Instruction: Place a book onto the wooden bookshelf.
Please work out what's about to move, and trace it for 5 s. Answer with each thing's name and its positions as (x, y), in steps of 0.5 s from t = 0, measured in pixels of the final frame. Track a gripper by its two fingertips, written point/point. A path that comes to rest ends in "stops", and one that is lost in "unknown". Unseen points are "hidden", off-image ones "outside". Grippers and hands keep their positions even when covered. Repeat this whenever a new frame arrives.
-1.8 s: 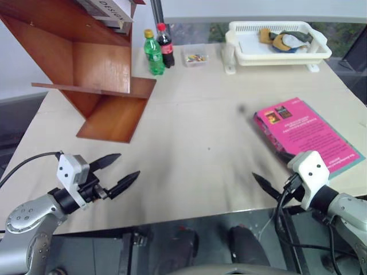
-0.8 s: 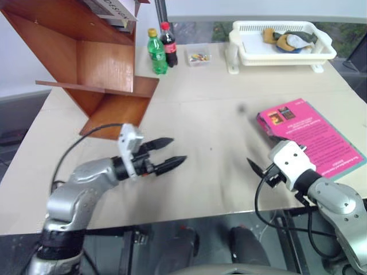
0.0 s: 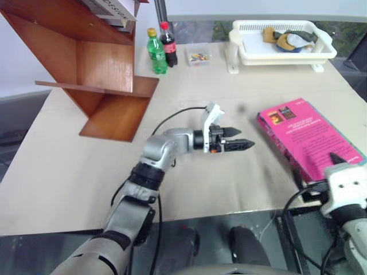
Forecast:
pink book: (307, 142) (307, 142) (307, 142) (305, 139) (300, 135) (288, 128) (276, 121) (278, 123) stops
teal book: (312, 146) (312, 146) (312, 146) (311, 145) (307, 143) (297, 137) (288, 132) (287, 136) stops
left gripper: (241, 132)/(255, 143) (243, 129)/(254, 148) (237, 131)/(244, 160) (233, 134)/(239, 165) (230, 133)/(236, 164) (227, 132)/(234, 162) (223, 132)/(232, 159) (229, 133)/(243, 142) (245, 131)/(257, 133) (257, 129)/(269, 126) (258, 128)/(269, 124)
right gripper: (292, 168)/(330, 152) outside outside (353, 159)/(357, 147) (350, 158)/(353, 149) (341, 159)/(341, 149) (326, 163)/(327, 151) (334, 174)/(364, 166) (294, 169)/(324, 156) (268, 165)/(300, 149) (270, 165)/(304, 149)

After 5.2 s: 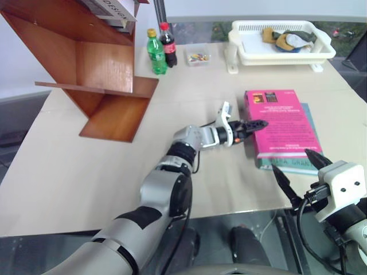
pink book: (280, 124) (280, 121) (267, 113) (252, 93) (215, 78) (177, 70) (134, 71) (93, 71) (82, 70) (73, 77) (65, 84)
teal book: (287, 136) (287, 136) (287, 136) (287, 136) (285, 136) (284, 135) (282, 135) (282, 135) (281, 133) (279, 133) (278, 132)
left gripper: (257, 128)/(268, 123) (259, 128)/(264, 125) (246, 120)/(250, 117) (233, 106)/(236, 101) (192, 87)/(195, 90) (148, 67)/(152, 78) (101, 61)/(106, 78) (58, 65)/(63, 82) (55, 63)/(57, 78) (36, 66)/(49, 94) (17, 69)/(40, 109)
right gripper: (271, 164)/(304, 149) (272, 164)/(307, 148) (267, 160)/(302, 145) (257, 157)/(288, 140) (252, 148)/(278, 128) (246, 137)/(270, 114) (241, 130)/(261, 104) (233, 127)/(248, 96) (224, 128)/(238, 93) (225, 127)/(239, 95) (226, 127)/(239, 96)

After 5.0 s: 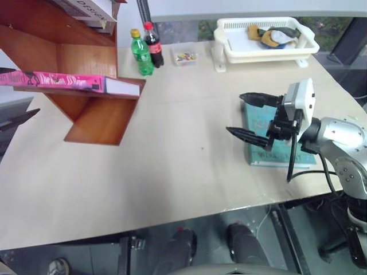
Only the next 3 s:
pink book: (65, 84) (67, 81) (79, 77) (67, 80) (70, 80) (73, 79) (75, 78)
left gripper: (17, 69)/(40, 109) (98, 112)/(112, 135) (163, 82)/(174, 85) (134, 74)/(146, 74) (147, 88)/(157, 90) (160, 106)/(169, 110) (161, 124)/(175, 133)
right gripper: (226, 127)/(239, 96) (227, 126)/(238, 95) (232, 128)/(249, 97) (238, 128)/(258, 99) (237, 132)/(257, 105) (237, 139)/(257, 112) (246, 151)/(266, 130)

